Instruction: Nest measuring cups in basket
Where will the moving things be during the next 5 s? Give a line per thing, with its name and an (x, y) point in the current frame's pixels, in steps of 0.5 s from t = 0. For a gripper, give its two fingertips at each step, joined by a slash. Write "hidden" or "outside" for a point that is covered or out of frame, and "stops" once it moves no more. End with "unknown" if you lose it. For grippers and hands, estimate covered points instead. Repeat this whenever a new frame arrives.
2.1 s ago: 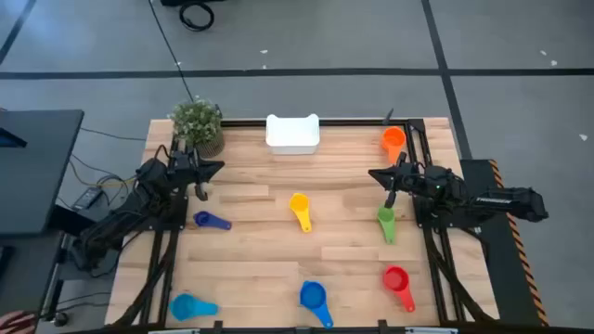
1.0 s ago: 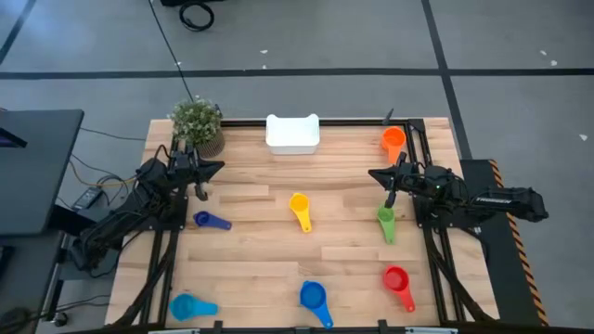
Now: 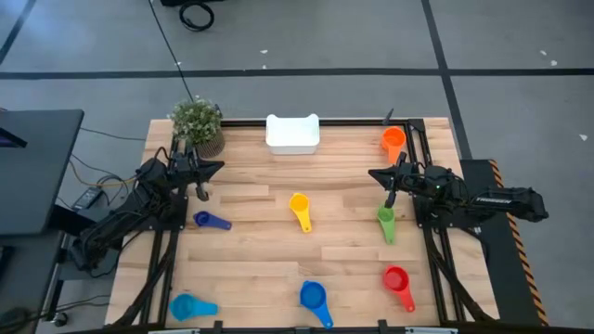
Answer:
robot's left gripper: (225, 162)/(225, 163) (224, 161)/(224, 162) (225, 152)/(225, 153) (236, 134)/(237, 134) (255, 112)/(255, 113) (250, 89)/(251, 90) (253, 95)/(253, 96) (253, 116)/(254, 116) (262, 120)/(262, 120) (276, 146)/(276, 147) (280, 165)/(280, 166)
robot's right gripper: (369, 171)/(369, 170) (369, 171)/(369, 170) (369, 171)/(369, 170) (369, 171)/(369, 170) (369, 171)/(369, 170) (369, 171)/(369, 170) (374, 162)/(375, 161) (401, 144)/(402, 143) (408, 124)/(408, 124) (402, 119)/(402, 118) (400, 121)/(400, 120)

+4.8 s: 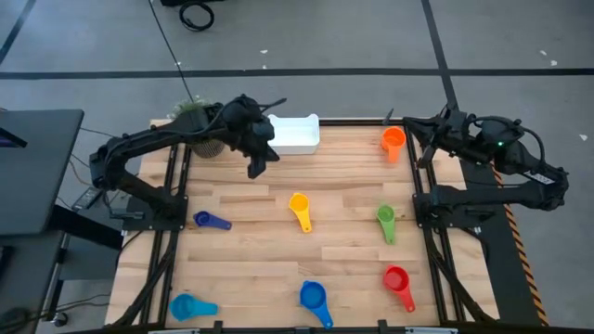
robot's left gripper: (279, 159)/(279, 160) (281, 166)/(282, 167) (282, 172)/(282, 173) (284, 199)/(284, 199) (288, 197)/(289, 202) (290, 225)/(291, 234) (303, 261)/(306, 270) (313, 276)/(314, 285) (311, 276)/(312, 285) (310, 283)/(310, 292) (305, 278)/(305, 279)

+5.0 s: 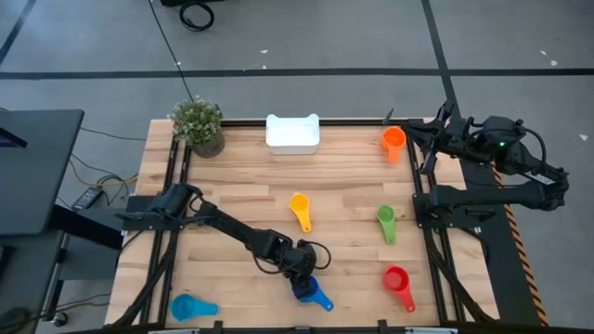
blue measuring cup: (310, 291) (303, 271) (295, 264) (288, 256) stops
robot's left gripper: (305, 278)/(305, 279) (292, 259)/(293, 260) (277, 237)/(278, 238) (275, 236)/(278, 240) (285, 241)/(287, 244) (293, 205)/(295, 207) (282, 153)/(285, 155) (255, 121)/(258, 123) (244, 113)/(247, 116) (231, 96)/(234, 99) (226, 89)/(230, 91)
robot's right gripper: (399, 126)/(399, 125) (399, 126)/(399, 125) (399, 126)/(399, 125) (399, 126)/(399, 125) (399, 126)/(399, 125) (400, 123)/(401, 122) (414, 94)/(415, 93) (395, 92)/(395, 92) (393, 101)/(393, 101) (388, 112)/(388, 112) (387, 124)/(389, 123)

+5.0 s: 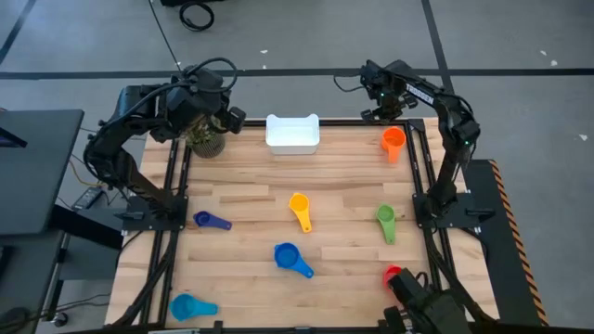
orange measuring cup: (394, 143) (394, 143) (394, 143) (391, 143) (388, 143) (372, 150) (357, 166) (348, 176) stops
robot's left gripper: (226, 89)/(230, 91) (224, 86)/(228, 88) (224, 86)/(228, 88) (224, 86)/(228, 88) (224, 86)/(228, 88) (223, 87)/(227, 89) (222, 88)/(226, 90) (221, 89)/(225, 91) (223, 92)/(226, 95) (230, 106)/(233, 109) (239, 124)/(241, 127)
robot's right gripper: (387, 124)/(389, 123) (380, 132)/(385, 130) (384, 144)/(388, 142) (381, 145)/(385, 143) (382, 147)/(382, 147) (362, 160)/(362, 160) (339, 177)/(339, 176) (339, 186)/(339, 185) (336, 187)/(337, 184) (338, 163)/(339, 160) (349, 125)/(350, 120)

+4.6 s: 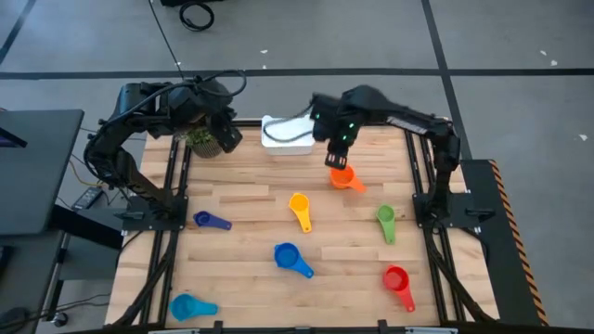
blue measuring cup: (291, 259) (291, 259) (291, 259) (291, 259) (291, 259) (291, 259) (291, 259) (291, 259) (290, 258) (302, 237) (321, 186)
robot's left gripper: (234, 112)/(236, 115) (240, 126)/(242, 129) (250, 178)/(250, 182) (269, 232)/(269, 232) (273, 237)/(274, 242) (278, 253)/(276, 262) (285, 261)/(283, 269) (288, 266)/(286, 274) (288, 264)/(287, 269) (295, 247)/(294, 247) (317, 189)/(317, 190)
robot's right gripper: (332, 154)/(333, 151) (358, 122)/(358, 117) (392, 118)/(393, 112) (403, 115)/(403, 110) stops

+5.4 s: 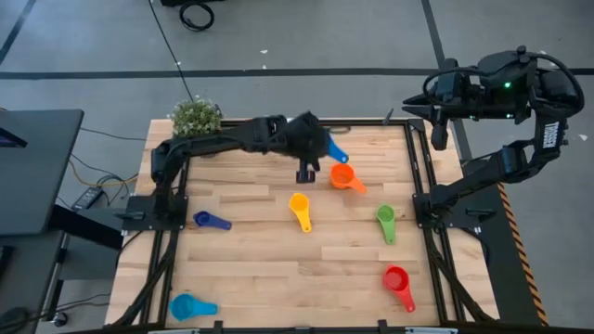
blue measuring cup: (328, 145) (340, 159) (346, 165) (347, 168) (344, 174) (340, 178) (339, 180) stops
orange measuring cup: (346, 177) (346, 177) (346, 177) (346, 177) (342, 179) (339, 182) stops
robot's left gripper: (323, 154)/(323, 155) (338, 165)/(338, 165) (346, 174)/(346, 175) (346, 178)/(346, 178) (343, 181)/(343, 182) (337, 189)/(337, 189) (334, 189)/(333, 193) (338, 177)/(337, 183) (329, 172)/(329, 178) (326, 189)/(327, 195) (308, 186)/(306, 193)
robot's right gripper: (401, 108)/(402, 103) (385, 105)/(387, 99) (385, 102)/(387, 97) (387, 108)/(389, 104) (387, 109)/(389, 104) (387, 109)/(389, 105) (387, 110)/(389, 105) (387, 110)/(389, 105) (385, 125)/(385, 120) (388, 149)/(388, 145) (401, 198)/(400, 194)

